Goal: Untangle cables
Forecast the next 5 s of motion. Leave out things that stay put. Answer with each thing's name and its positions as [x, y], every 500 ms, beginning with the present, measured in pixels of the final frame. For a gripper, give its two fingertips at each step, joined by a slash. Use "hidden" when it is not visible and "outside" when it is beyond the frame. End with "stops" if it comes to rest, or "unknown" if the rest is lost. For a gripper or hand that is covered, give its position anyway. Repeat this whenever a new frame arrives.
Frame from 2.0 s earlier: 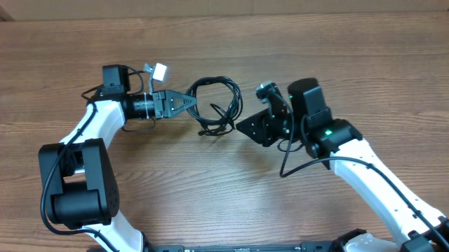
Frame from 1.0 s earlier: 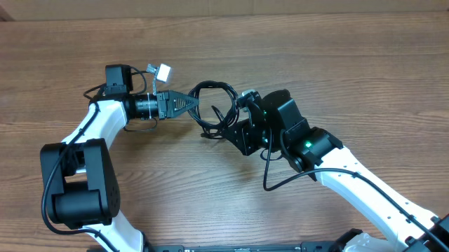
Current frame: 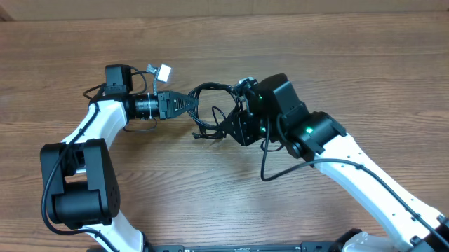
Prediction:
robot's left gripper: [198, 101]/[198, 101] [204, 103]/[204, 103] [204, 102]/[204, 102] [203, 102]/[203, 102] [202, 103]/[202, 103] [202, 103]/[202, 103] [201, 103]/[201, 103] [186, 100]/[186, 100] [188, 100]/[188, 100] [196, 101]/[196, 101] [197, 101]/[197, 101]
robot's right gripper: [223, 125]/[231, 122] [222, 120]/[230, 115] [224, 124]/[231, 120] [224, 126]/[224, 126] [233, 128]/[233, 128] [272, 127]/[272, 127] [254, 116]/[269, 111] [253, 108]/[269, 109] [241, 106]/[249, 106] [238, 104]/[246, 104] [244, 106]/[249, 106]

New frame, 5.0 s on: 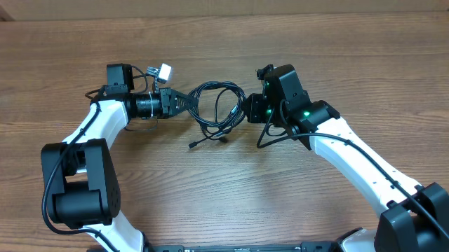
robot's right gripper: [244, 106]/[249, 106] [263, 111]/[263, 111] [241, 100]/[250, 98] [242, 102]/[249, 100] [237, 112]/[243, 110] [235, 116]/[238, 115] [231, 118]/[237, 116] [226, 117]/[230, 116] [229, 120]/[229, 120] [247, 125]/[247, 125] [257, 127]/[257, 127]

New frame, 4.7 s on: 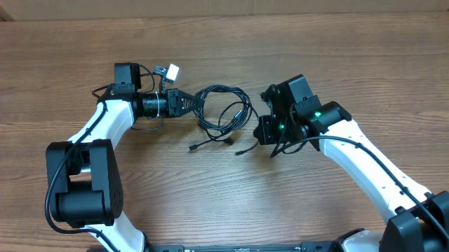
black cable bundle: [224, 113] [224, 112] [224, 111] [225, 112] [224, 113] [223, 112] [221, 111] [208, 109] [211, 102] [214, 97] [213, 97]
robot's left gripper: [202, 102]/[202, 102] [202, 102]/[202, 102] [206, 103]/[206, 103] [207, 103]/[208, 103] [207, 103]/[208, 103] [208, 103]/[208, 103] [201, 100]/[201, 100] [186, 101]/[186, 101] [194, 90]/[194, 90] stops
robot's right gripper: [257, 134]/[257, 134] [246, 114]/[246, 114] [238, 92]/[238, 92] [225, 91]/[225, 91] [226, 119]/[226, 119] [220, 110]/[231, 106] [255, 108]/[265, 110] [239, 115]/[258, 120] [223, 120]/[241, 124] [213, 119]/[231, 121] [219, 117]/[238, 118]

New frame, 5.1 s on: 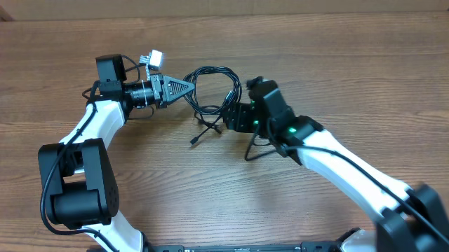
black cable bundle: [213, 97] [212, 98] [214, 99] [219, 100] [221, 97] [223, 94] [223, 94] [224, 94] [227, 96] [231, 99] [233, 101]
robot's left gripper: [193, 86]/[193, 86] [193, 86]/[193, 86] [196, 87]/[196, 87] [200, 88]/[200, 88] stops
robot's right gripper: [225, 112]/[244, 113] [224, 117]/[241, 120] [215, 119]/[231, 121] [217, 119]/[233, 121] [238, 108]/[253, 110] [256, 96]/[276, 97] [228, 116]/[246, 113] [227, 108]/[250, 106] [245, 96]/[245, 96] [265, 99]/[265, 99] [275, 114]/[275, 114]

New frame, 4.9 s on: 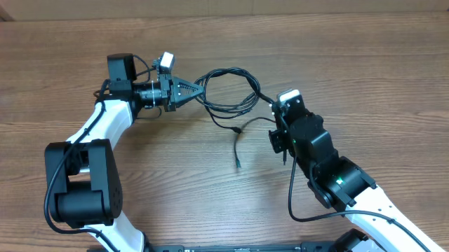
black cable bundle: [234, 101] [232, 102] [230, 104] [223, 106] [224, 107] [226, 109] [234, 111] [238, 112] [241, 113] [242, 113] [241, 106]
robot's left gripper: [202, 89]/[202, 89] [202, 92]/[202, 92] [207, 94]/[207, 94] [207, 94]/[207, 94] [207, 94]/[207, 94] [208, 97]/[208, 97] [218, 99]/[218, 99] [222, 100]/[222, 100] [231, 104]/[231, 104] [228, 100]/[233, 103] [204, 111]/[217, 105]
robot's right gripper: [277, 111]/[277, 111] [268, 121]/[269, 121] [255, 128]/[263, 126] [253, 123]/[266, 121] [242, 122]/[254, 123] [259, 108]/[268, 113] [257, 104]/[268, 108] [262, 103]/[271, 106] [259, 104]/[267, 107] [262, 106]/[262, 106] [264, 102]/[264, 102]

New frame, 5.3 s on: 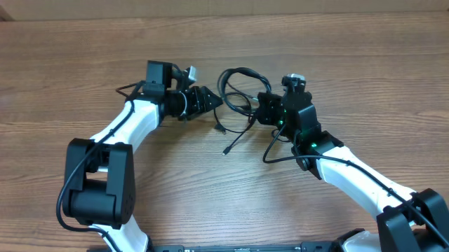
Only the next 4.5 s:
black cable bundle: [243, 99] [238, 102] [236, 105] [239, 99] [239, 103] [236, 106] [237, 110] [239, 113] [238, 112] [240, 109]
robot's left gripper: [212, 107]/[222, 102] [235, 115]/[240, 112] [237, 115]/[240, 113] [237, 115]/[237, 115] [237, 114]/[244, 111] [236, 115]/[243, 109] [244, 121]/[252, 114] [238, 135]/[252, 123] [241, 133]/[249, 122] [241, 126]/[241, 126]
robot's right gripper: [261, 96]/[261, 96] [252, 97]/[252, 97] [247, 101]/[247, 101] [253, 91]/[253, 91] [252, 99]/[253, 99] [248, 100]/[248, 100] [247, 101]/[247, 101] [247, 101]/[247, 101] [246, 99]/[246, 99] [250, 98]/[250, 98]

